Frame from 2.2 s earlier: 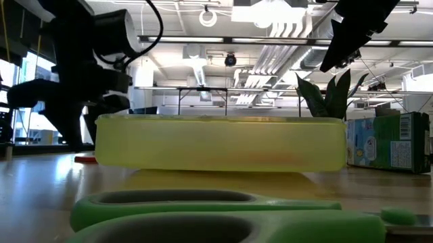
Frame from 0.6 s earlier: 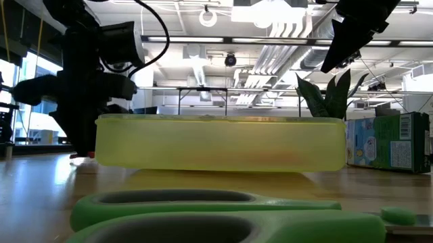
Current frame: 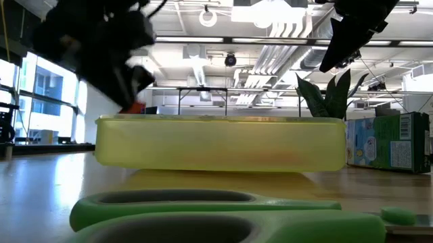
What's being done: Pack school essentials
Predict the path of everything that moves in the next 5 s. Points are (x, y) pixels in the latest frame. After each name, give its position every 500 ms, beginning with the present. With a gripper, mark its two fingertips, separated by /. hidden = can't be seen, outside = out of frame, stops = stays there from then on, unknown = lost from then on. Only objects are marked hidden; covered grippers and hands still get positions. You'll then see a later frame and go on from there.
small flat red item: (132, 111) (146, 101) (162, 119) hidden hidden hidden hidden hidden hidden hidden hidden
robot's left gripper: (136, 111)/(130, 109) (155, 103)/(149, 100) (168, 123)/(163, 121) (168, 124)/(153, 120) (154, 74)/(140, 65) (137, 16)/(126, 2) (127, 47)/(115, 35) (117, 71)/(106, 59) (110, 79)/(99, 69) stops
robot's right gripper: (320, 70)/(323, 69) (318, 69)/(321, 69) (318, 69)/(321, 69) (316, 68)/(319, 68) (316, 45)/(315, 52) outside outside outside outside (211, 77)/(191, 95) (208, 166)/(183, 162)

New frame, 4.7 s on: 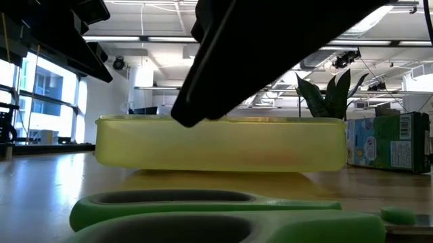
green-handled scissors: (237, 219) (237, 219) (256, 220) (257, 217) (255, 196) (237, 139) (223, 215) (223, 215) (223, 215) (216, 217) (200, 217)
robot's right gripper: (205, 110)/(186, 119) (203, 195)/(180, 183) (208, 238)/(186, 219) (212, 235)/(203, 227) (223, 229)/(213, 222) (184, 56)/(178, 67) outside (330, 49)/(289, 70) (356, 163)/(306, 156) (331, 210)/(287, 190) (320, 211)/(278, 192)

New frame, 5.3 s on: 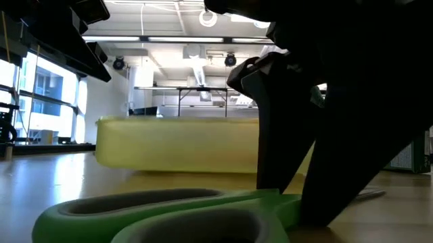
green-handled scissors: (189, 217) (199, 212) (201, 169) (185, 82) (187, 77) (203, 123) (206, 147) (206, 166) stops
translucent yellow pencil case: (221, 145) (221, 144) (221, 143) (221, 143) (221, 143) (221, 143) (221, 150) (221, 158) stops
robot's left gripper: (108, 79)/(97, 67) (108, 79)/(97, 67) (108, 79)/(97, 67) (108, 79)/(97, 67) (108, 79)/(97, 68) (108, 79)/(97, 68) (108, 79)/(97, 68) (117, 80)/(111, 72) (113, 86)/(106, 81) (122, 79)/(121, 80) (125, 79)/(126, 83)
robot's right gripper: (313, 241)/(271, 215) (306, 242)/(283, 227) (303, 197)/(282, 188) (231, 46)/(222, 54) (207, 103)/(208, 103) (221, 133)/(220, 132) (221, 131)/(221, 130) (227, 95)/(227, 98) (234, 92)/(233, 95) (233, 64)/(233, 69) (246, 11)/(247, 17)

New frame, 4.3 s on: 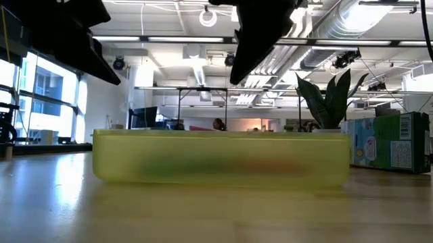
green and blue crayon box: (388, 142) (388, 142) (388, 142) (388, 142) (388, 142) (388, 142) (388, 142) (380, 134) (371, 122) (361, 111) (321, 99)
robot's left gripper: (119, 83)/(115, 82) (124, 79)/(126, 81) (124, 84)/(122, 86) (122, 87)/(119, 87) (122, 93)/(120, 94) (120, 102)/(125, 100) stops
robot's right gripper: (234, 79)/(234, 83) (235, 26)/(235, 32) (286, 27)/(287, 32) (319, 66)/(321, 67) (341, 81)/(346, 85) (361, 92)/(370, 98) (365, 116)/(377, 122) (371, 130)/(381, 137) (371, 131)/(375, 134) (352, 101)/(355, 106) (297, 7)/(298, 16)

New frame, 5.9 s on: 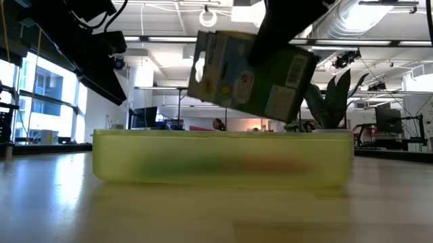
green and blue crayon box: (251, 76) (249, 100) (251, 119) (255, 126) (256, 131) (256, 134) (254, 138) (257, 146) (258, 141) stops
robot's left gripper: (120, 103)/(124, 100) (120, 103)/(124, 100) (120, 103)/(124, 100) (120, 103)/(124, 100) (120, 103)/(124, 100) (120, 103)/(124, 100) (120, 103)/(124, 100) (120, 104)/(124, 100) (120, 104)/(123, 100) (119, 104)/(122, 101) (114, 108)/(115, 105)
robot's right gripper: (251, 62)/(252, 61) (249, 89)/(248, 84) (251, 104)/(249, 98) (256, 114)/(252, 100) (261, 114)/(256, 99) (268, 111)/(262, 97) (244, 89)/(246, 78) (253, 131)/(253, 117) (255, 97)/(255, 81) (260, 63)/(262, 51) (271, 64)/(273, 57)

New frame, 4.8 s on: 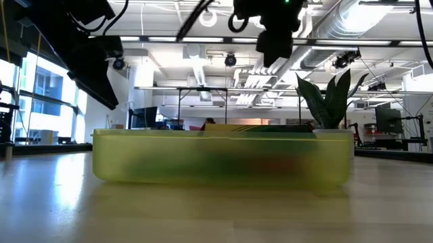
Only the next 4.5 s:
robot's left gripper: (114, 108)/(116, 105) (113, 108)/(115, 105) (112, 109)/(115, 105) (111, 109)/(115, 105) (111, 109)/(115, 105) (111, 109)/(115, 105) (111, 109)/(115, 105) (111, 107)/(118, 105) (111, 108)/(123, 106) (106, 113)/(119, 112)
robot's right gripper: (266, 63)/(268, 55) (282, 62)/(283, 58) (318, 80)/(318, 80) (324, 71)/(324, 71) (332, 60)/(332, 60) (337, 63)/(337, 63) (342, 62)/(342, 62) stops

